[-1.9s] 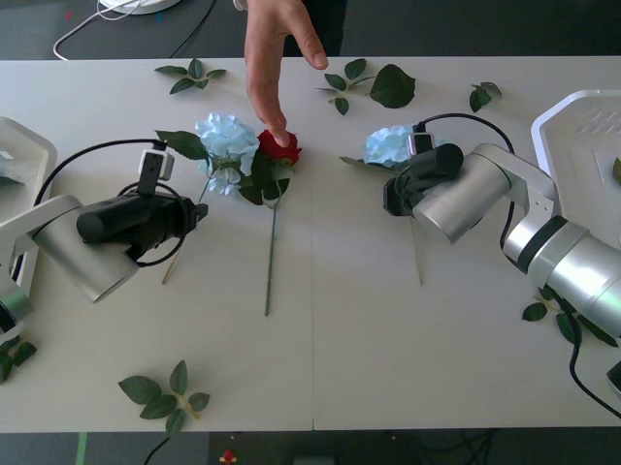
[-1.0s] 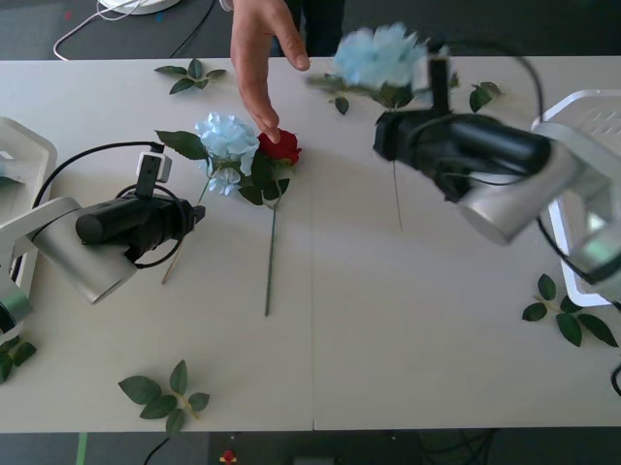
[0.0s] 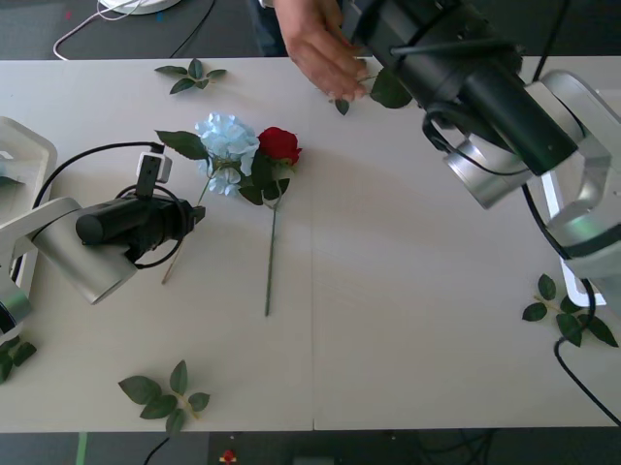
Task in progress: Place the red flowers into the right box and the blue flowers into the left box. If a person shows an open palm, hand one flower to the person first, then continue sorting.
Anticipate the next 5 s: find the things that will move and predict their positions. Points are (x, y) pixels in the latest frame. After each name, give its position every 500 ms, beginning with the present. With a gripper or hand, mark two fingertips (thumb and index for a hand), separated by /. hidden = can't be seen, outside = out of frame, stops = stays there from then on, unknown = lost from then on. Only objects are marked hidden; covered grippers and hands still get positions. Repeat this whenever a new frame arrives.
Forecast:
light blue flower: (209, 182) (209, 182) (208, 182) (203, 179) (173, 165) (123, 130) (72, 94) (33, 56) (35, 4) hidden (143, 3)
human hand: (361, 52)/(364, 79) (344, 36)/(353, 58) (321, 16)/(327, 34) outside outside outside outside (250, 63)/(267, 99) (244, 79)/(273, 144) (256, 77)/(280, 139) (233, 54)/(256, 113)
robot's left gripper: (201, 210)/(156, 201) (201, 210)/(156, 201) (201, 210)/(156, 201) (193, 209)/(164, 203) (179, 206)/(178, 206) (184, 203)/(184, 203) (140, 117)/(139, 117) (18, 69)/(17, 69) outside outside outside
robot's right gripper: outside outside outside (334, 9)/(394, 12) (432, 99)/(479, 73) (485, 170)/(513, 120) (485, 211)/(503, 140) (486, 218)/(502, 146) stops

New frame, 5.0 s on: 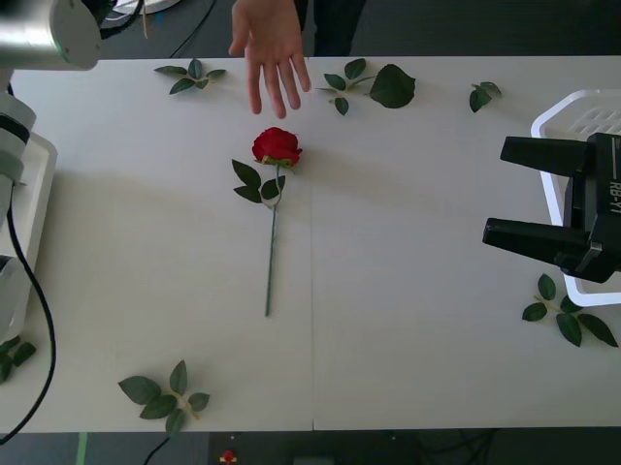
human hand: (233, 54)/(256, 113) (199, 39)/(216, 81) (166, 24)/(176, 49) (146, 15)/(151, 30) outside outside outside outside outside outside outside
robot's left gripper: outside outside outside outside outside outside outside outside (219, 128)/(153, 131) (246, 166)/(191, 161) (275, 184)/(225, 175)

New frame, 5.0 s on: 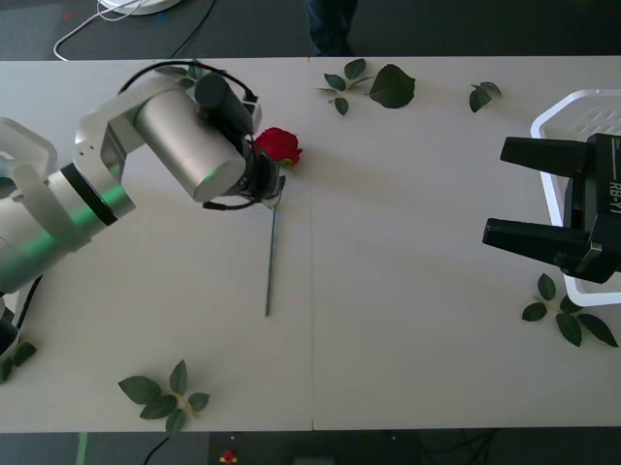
red rose: (272, 205) (272, 205) (272, 205) (267, 196) (260, 185) (254, 133) (252, 59) (332, 13) (422, 21) (449, 26) (472, 29)
robot's left gripper: (275, 184)/(225, 175) (282, 209)/(234, 198) (285, 220)/(239, 215) (278, 208)/(253, 206) (265, 207)/(265, 207) (259, 130)/(258, 130) (238, 27)/(238, 27) outside outside outside outside
robot's right gripper: (487, 220)/(502, 148) (487, 220)/(502, 148) (487, 220)/(502, 148) (487, 220)/(502, 148) (487, 220)/(502, 148) (487, 220)/(503, 148) (487, 220)/(503, 149) (487, 220)/(503, 149) (507, 229)/(510, 159) (524, 205)/(516, 147) (464, 184)/(460, 132)

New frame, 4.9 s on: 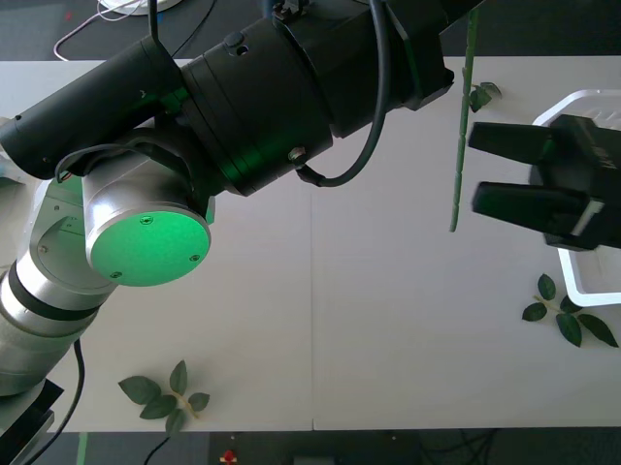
red rose: (472, 29) (472, 29) (472, 29) (472, 29) (473, 28) (519, 29) (606, 117) (618, 67) (618, 117) (534, 15) (429, 10)
human hand: outside outside outside outside outside outside outside outside (329, 80)/(296, 147) (344, 66)/(312, 134) (424, 15)/(417, 44)
robot's left gripper: outside outside outside outside outside outside outside outside outside (257, 87)/(205, 48) (254, 113)/(206, 59)
robot's right gripper: (475, 186)/(470, 132) (422, 174)/(425, 124) (411, 154)/(411, 140) (411, 147)/(411, 146) (412, 145)/(412, 145) (434, 131)/(434, 130) (552, 147)/(552, 147) outside (601, 139)/(602, 139) (493, 59)/(494, 58) (416, 51)/(416, 50)

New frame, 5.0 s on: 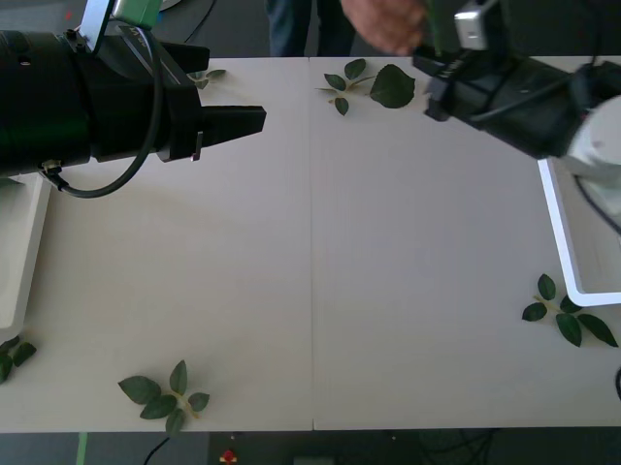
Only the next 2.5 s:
red rose: (429, 10) (379, 12) hidden hidden hidden hidden
human hand: (424, 15)/(417, 44) (382, 12)/(379, 35) outside outside outside outside
robot's left gripper: (254, 113)/(206, 59) (254, 113)/(206, 59) (254, 114)/(205, 60) (192, 152)/(151, 91) (114, 234)/(100, 161) (75, 244)/(71, 176)
robot's right gripper: (416, 51)/(416, 50) (371, 47)/(372, 46) (351, 62)/(388, 31) (335, 89)/(374, 53) (469, 118)/(474, 74) (576, 211)/(549, 144)

